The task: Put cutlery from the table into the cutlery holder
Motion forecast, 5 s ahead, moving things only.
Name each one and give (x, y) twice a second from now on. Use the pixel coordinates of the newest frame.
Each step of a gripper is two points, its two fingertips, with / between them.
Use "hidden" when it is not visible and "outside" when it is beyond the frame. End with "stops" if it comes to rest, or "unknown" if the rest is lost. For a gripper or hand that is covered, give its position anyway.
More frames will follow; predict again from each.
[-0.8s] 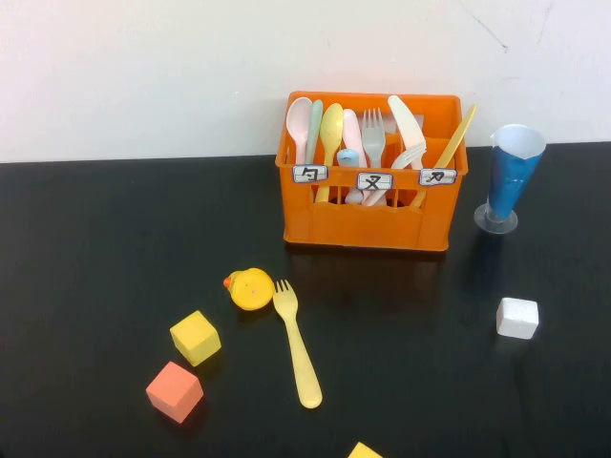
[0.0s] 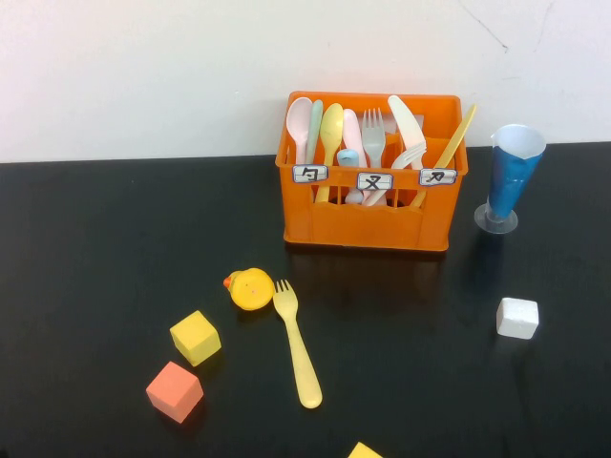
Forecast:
yellow plastic fork: (298, 346) (298, 346) (298, 346) (298, 346) (298, 346) (298, 346) (298, 346) (298, 346) (298, 346) (295, 347) (284, 345)
robot's left gripper: outside outside (35, 425)/(35, 425) outside outside (17, 445)/(17, 445) (140, 348)/(140, 348) (302, 344)/(302, 344) (295, 325)/(329, 331) (296, 350)/(319, 353) (306, 349)/(315, 350)

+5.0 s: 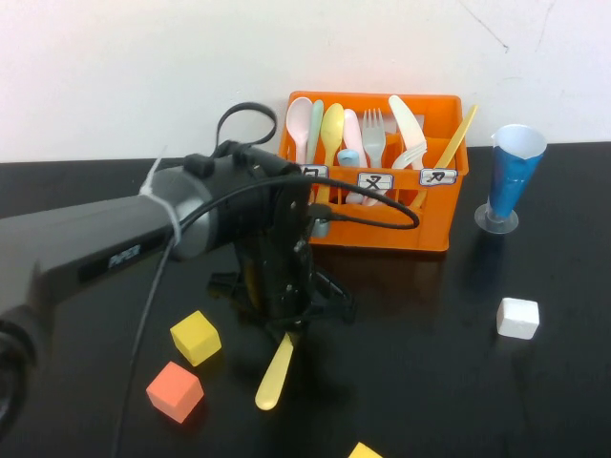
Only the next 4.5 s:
yellow plastic fork: (284, 345) (287, 322) (338, 139) (370, 82) (383, 145) (384, 163) stops
robot's left gripper: (306, 349)/(315, 350) (308, 324)/(317, 326) (365, 138)/(374, 140) (391, 77)/(401, 79) (378, 92)/(409, 100) (315, 175)/(315, 175) (125, 304)/(125, 304) outside outside outside

